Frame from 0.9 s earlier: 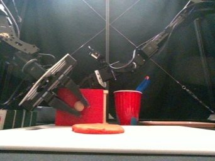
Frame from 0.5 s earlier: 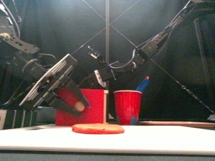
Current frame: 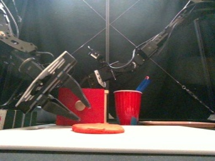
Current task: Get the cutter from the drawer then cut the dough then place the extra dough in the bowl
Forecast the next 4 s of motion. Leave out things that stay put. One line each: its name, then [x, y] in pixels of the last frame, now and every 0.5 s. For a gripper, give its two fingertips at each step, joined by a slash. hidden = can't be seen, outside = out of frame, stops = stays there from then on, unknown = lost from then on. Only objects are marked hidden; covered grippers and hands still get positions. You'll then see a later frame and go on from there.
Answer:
left gripper: [90, 108]/[80, 120] [78, 89]/[67, 104] [72, 56]/[68, 67] [69, 42]/[68, 51] [68, 42]/[68, 51] [68, 41]/[67, 50] [67, 41]/[66, 49] [66, 41]/[65, 48] [66, 41]/[65, 48]
right gripper: [73, 94]/[75, 93] [73, 94]/[74, 93] [73, 73]/[74, 72] [75, 67]/[77, 66] [77, 74]/[80, 73] [79, 80]/[84, 80] [82, 86]/[88, 86] [84, 92]/[91, 93] [86, 96]/[93, 97]

